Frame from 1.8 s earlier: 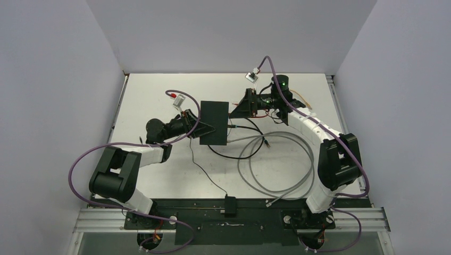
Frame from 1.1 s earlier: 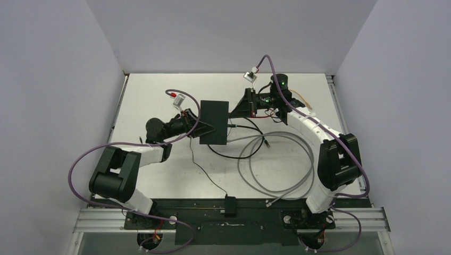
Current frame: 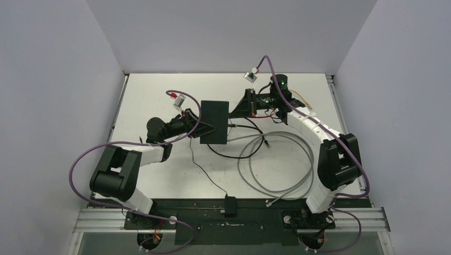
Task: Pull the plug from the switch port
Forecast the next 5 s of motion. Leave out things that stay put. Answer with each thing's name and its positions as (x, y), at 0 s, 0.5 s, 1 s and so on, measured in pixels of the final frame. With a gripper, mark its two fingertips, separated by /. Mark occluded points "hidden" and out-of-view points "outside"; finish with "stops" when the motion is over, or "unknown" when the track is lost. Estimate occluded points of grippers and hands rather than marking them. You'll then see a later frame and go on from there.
red ethernet cable: (270, 106) (270, 107) (271, 107) (272, 108) (274, 107) (275, 104) (278, 99) (282, 96) (283, 96) (281, 97) (278, 94)
robot's right gripper: (228, 116)/(228, 116) (229, 116)/(229, 116) (230, 118)/(231, 117) (231, 118)/(232, 118) (236, 117)/(237, 116) (237, 110)/(238, 110) (244, 96)/(245, 96) (253, 89)/(254, 89) (257, 89)/(259, 90) (256, 89)/(258, 90) (251, 78)/(252, 79)

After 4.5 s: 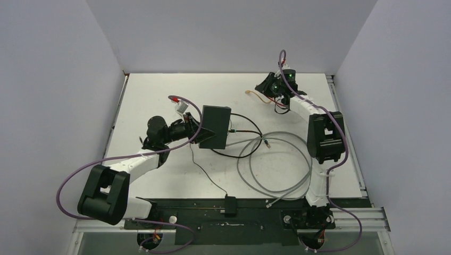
red ethernet cable: (280, 97) (277, 94) (274, 93) stops
robot's right gripper: (256, 89)/(258, 89) (250, 78)/(252, 79) (245, 76)/(247, 77) (246, 79)/(258, 84) (250, 72)/(264, 77) (247, 99)/(260, 104) (241, 108)/(250, 111) (227, 119)/(233, 120) (226, 119)/(229, 119) (224, 128)/(227, 126) (224, 127)/(226, 125)

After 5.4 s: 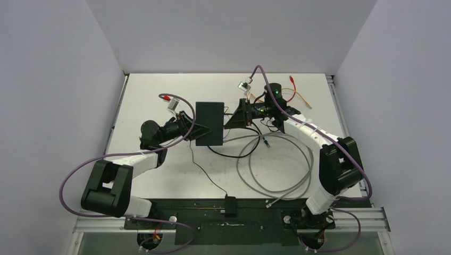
black network switch: (210, 124) (210, 124) (210, 124) (210, 125) (209, 126) (209, 126) (209, 126) (208, 125) (204, 123) (198, 119) (199, 121)
robot's left gripper: (211, 127)/(211, 128) (211, 127)/(211, 128) (210, 127)/(211, 128) (210, 128)/(211, 130) (210, 129)/(210, 130) (210, 129)/(210, 129) (210, 129)/(210, 129) (209, 128)/(209, 129) (208, 127)/(208, 128) (200, 122)/(200, 123) (201, 125)/(201, 125)
robot's right gripper: (224, 127)/(225, 126) (223, 127)/(224, 126) (223, 127)/(224, 126) (224, 129)/(224, 129) (224, 129)/(225, 128) (225, 129)/(225, 127) (225, 128)/(226, 127) (226, 128)/(227, 127) (226, 127)/(227, 125) (234, 109)/(242, 107) (228, 107)/(235, 106)

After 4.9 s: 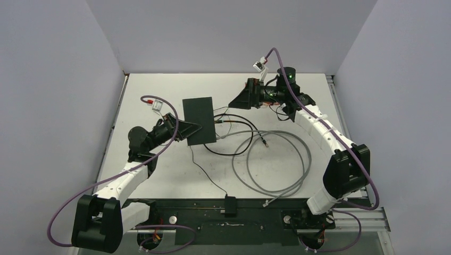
robot's right gripper: (228, 105)/(236, 104) (221, 118)/(228, 116) (216, 124)/(219, 123) (215, 123)/(217, 122) (214, 125)/(215, 124) (214, 122)/(215, 121) (215, 121)/(215, 120) (218, 119)/(218, 119) (219, 121)/(220, 120) (222, 123)/(223, 122) (223, 123)/(224, 122)

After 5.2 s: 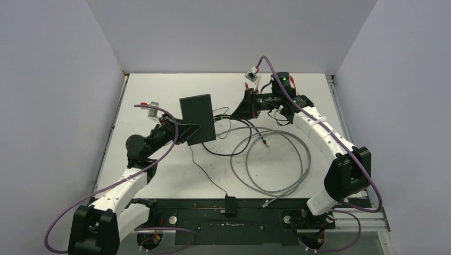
black network switch: (197, 120) (194, 118) (191, 117) (178, 120) (171, 122) (171, 121) (170, 120) (164, 121) (158, 119) (168, 116) (181, 114)
coiled grey ethernet cable: (268, 162) (270, 164) (271, 165) (271, 165) (271, 165) (272, 160) (273, 150) (283, 144) (293, 142) stops
black ethernet cable: (232, 133) (228, 131) (226, 131) (218, 131) (214, 131) (214, 132) (212, 131) (208, 130) (191, 133) (185, 134) (192, 133)
thin black power cord: (209, 151) (207, 151) (207, 151) (204, 151) (203, 150) (202, 150) (201, 149) (198, 150) (190, 153) stops
robot's left gripper: (200, 122)/(201, 124) (196, 119)/(197, 122) (195, 119)/(197, 120) (175, 123)/(179, 123) (171, 125)/(176, 124) (171, 125)/(176, 124) (171, 123)/(175, 123) (163, 125)/(168, 124) (158, 124)/(164, 124) (166, 120)/(171, 120) (185, 117)/(189, 118)
robot's right gripper: (231, 117)/(233, 116) (240, 106)/(247, 105) (236, 101)/(247, 100) (246, 121)/(262, 120) (252, 143)/(270, 146) (255, 128)/(271, 134) (263, 117)/(273, 121) (290, 113)/(300, 120) (300, 115)/(311, 122) (294, 109)/(310, 117) (268, 99)/(287, 103)

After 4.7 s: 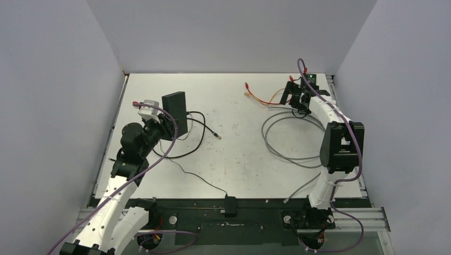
black network switch: (175, 116) (186, 113) (196, 111) (200, 114) (203, 116) stops
black ethernet cable: (187, 133) (196, 133) (205, 132) (210, 135) (215, 138) (220, 141) (221, 142) stops
thin black power cord: (187, 155) (188, 156) (189, 156) (191, 157) (194, 157) (196, 158) stops
robot's left gripper: (174, 118)/(179, 119) (191, 115)/(195, 117) (197, 114)/(200, 115) (200, 117)/(202, 119) (203, 120)/(205, 120) (206, 122)/(207, 119) stops
robot's right gripper: (282, 103)/(300, 110) (263, 98)/(279, 101) (239, 106)/(250, 107) (231, 106)/(238, 106) (227, 109)/(232, 110) (225, 109)/(231, 114) (218, 117)/(223, 122) (217, 117)/(220, 122) stops

